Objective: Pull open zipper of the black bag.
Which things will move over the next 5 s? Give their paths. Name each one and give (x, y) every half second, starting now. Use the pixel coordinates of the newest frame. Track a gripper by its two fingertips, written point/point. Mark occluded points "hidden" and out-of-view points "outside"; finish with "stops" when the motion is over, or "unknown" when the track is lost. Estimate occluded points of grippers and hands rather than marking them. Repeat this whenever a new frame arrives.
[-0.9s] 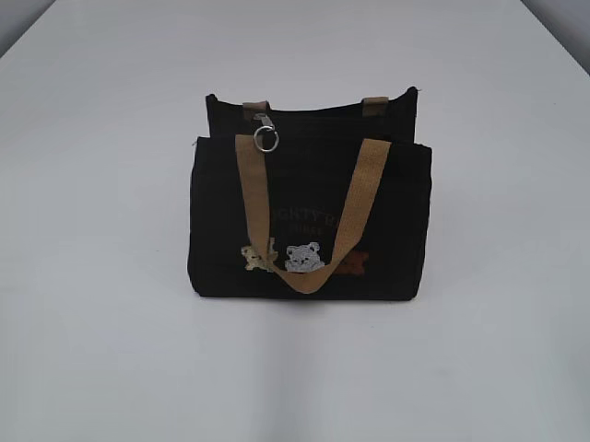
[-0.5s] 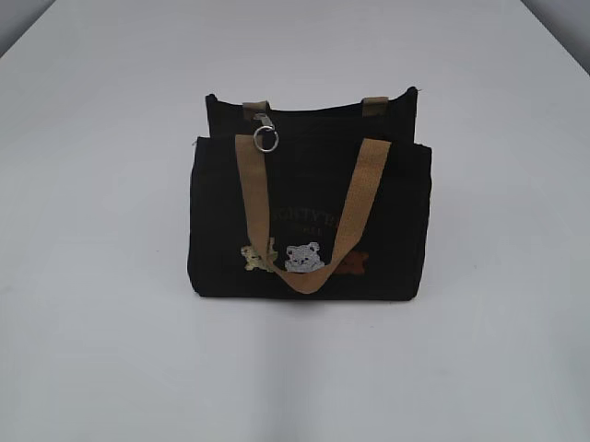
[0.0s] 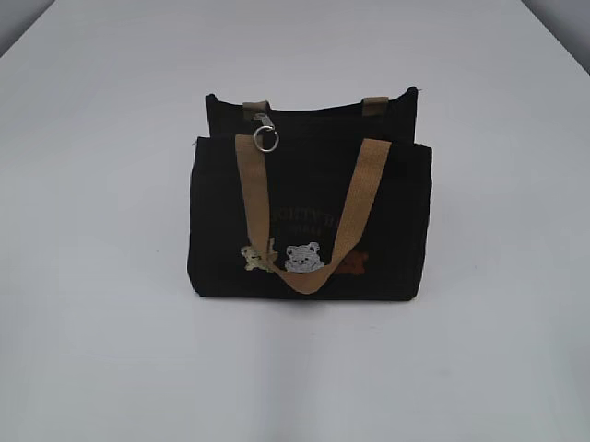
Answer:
silver ring zipper pull: (265, 134) (265, 134) (266, 134) (266, 135) (264, 136) (253, 137) (253, 128) (252, 136) (251, 137) stops
robot's left gripper: outside (54, 103)/(81, 125) (200, 156)/(221, 184) (232, 185)/(234, 189) stops
robot's right gripper: outside outside outside (522, 165)/(547, 157) (276, 90)/(296, 100) (242, 118)/(263, 126) (272, 123)/(272, 123) (301, 101)/(315, 106) (252, 108)/(275, 120) (236, 115)/(258, 128) (239, 127)/(240, 128)

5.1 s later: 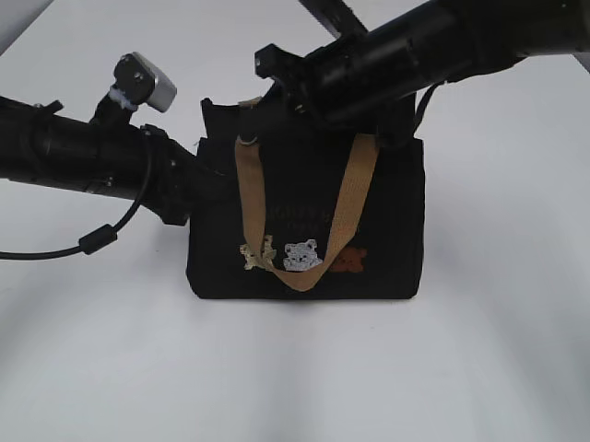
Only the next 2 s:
silver ring zipper pull: (247, 137) (364, 124) (385, 126) stops
robot's left gripper: (230, 185)/(233, 188) (231, 184)/(233, 187) (198, 208)/(219, 213) (39, 237)/(64, 238) outside
robot's right gripper: (248, 123)/(249, 123) (389, 120)/(389, 120) (427, 131)/(459, 139) outside outside

